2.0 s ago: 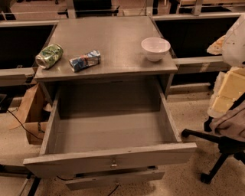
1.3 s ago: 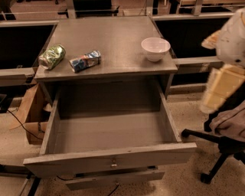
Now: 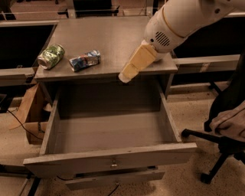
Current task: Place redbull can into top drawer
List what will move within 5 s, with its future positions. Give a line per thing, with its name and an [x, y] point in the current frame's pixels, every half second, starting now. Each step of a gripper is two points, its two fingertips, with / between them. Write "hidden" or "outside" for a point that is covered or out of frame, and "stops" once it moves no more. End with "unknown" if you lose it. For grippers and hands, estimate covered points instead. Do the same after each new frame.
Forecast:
robot gripper with yellow fingers: [122, 80]/[147, 33] [114, 82]/[143, 39] [94, 85]/[124, 47] [78, 78]/[107, 47] [78, 75]/[109, 46] [76, 77]/[105, 48] [73, 79]/[101, 51] [71, 75]/[100, 51] [70, 72]/[100, 50] [69, 70]/[100, 50] [68, 67]/[101, 51]

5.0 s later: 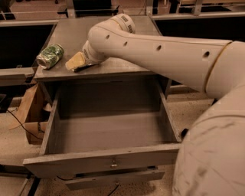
blue and silver Red Bull can: [85, 61] [85, 61] [84, 61] [83, 62] [83, 61] [85, 61] [87, 60] [90, 60] [92, 68] [92, 79] [93, 90]
robot gripper with yellow fingers: [68, 67]/[101, 51] [65, 66]/[101, 51] [64, 66]/[101, 52] [63, 66]/[101, 54] [64, 66]/[102, 54] [66, 66]/[103, 55] [68, 66]/[106, 54] [71, 66]/[110, 55] [72, 74]/[112, 63] [73, 84]/[112, 75] [73, 95]/[113, 87]

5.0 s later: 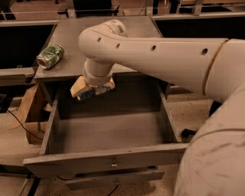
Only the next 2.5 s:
blue and silver Red Bull can: [93, 90] [91, 101] [90, 108] [92, 112] [95, 113] [96, 113]
robot gripper with yellow fingers: [73, 95]/[113, 87] [72, 106]/[109, 98] [72, 113]/[108, 104] [74, 117]/[109, 108] [77, 118]/[111, 108] [78, 118]/[112, 107]

